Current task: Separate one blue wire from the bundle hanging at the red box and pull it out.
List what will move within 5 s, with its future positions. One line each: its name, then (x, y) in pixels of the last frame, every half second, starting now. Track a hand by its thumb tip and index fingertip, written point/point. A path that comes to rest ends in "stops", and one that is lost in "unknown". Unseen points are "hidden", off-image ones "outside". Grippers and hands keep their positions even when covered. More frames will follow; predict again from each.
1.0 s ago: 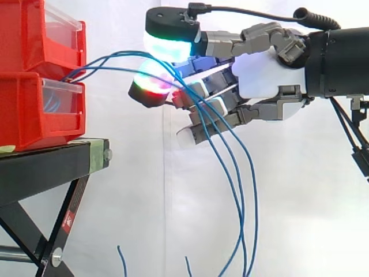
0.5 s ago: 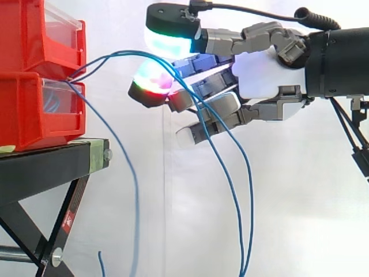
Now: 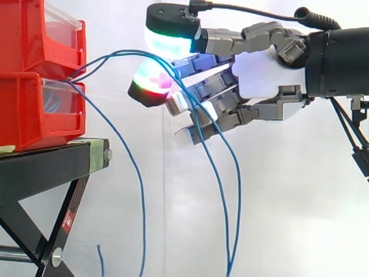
blue wire: (195, 112) (205, 108) (230, 103) (232, 105) (226, 110) (220, 106) (220, 106) (220, 105) (217, 105) (214, 108) (212, 114)
blue wire: (135, 164) (136, 165) (132, 165) (131, 165) (127, 166) (133, 166) (129, 166) stops
blue wire: (204, 109) (212, 107) (236, 99) (246, 100) (256, 102) (254, 102) (252, 102) (250, 101) (244, 100) (231, 106) (215, 119)
five-fingered robot hand: (163, 51)/(155, 71) (163, 51)/(154, 71) (163, 50)/(154, 71) (163, 54)/(154, 71) (167, 70)/(154, 72) (168, 68)/(153, 70) (164, 40)/(154, 69) (163, 47)/(155, 69) (162, 52)/(157, 69) (166, 62)/(161, 78) (172, 77)/(167, 91)

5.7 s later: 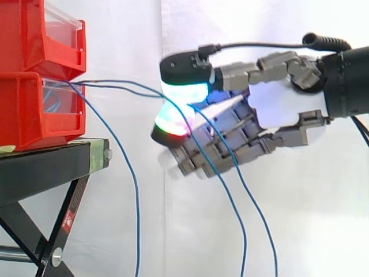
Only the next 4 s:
blue wire: (210, 122) (212, 140) (213, 157) (214, 164) (214, 153) (214, 142) (215, 135) stops
blue wire: (130, 166) (126, 167) (121, 167) (118, 168) stops
blue wire: (193, 136) (163, 146) (133, 157) (115, 163) stops
five-fingered robot hand: (180, 98)/(175, 111) (207, 125)/(204, 139) (233, 152)/(232, 166) (247, 164)/(247, 178) (243, 153)/(241, 167) (239, 141)/(235, 156) (237, 134)/(231, 149) stops

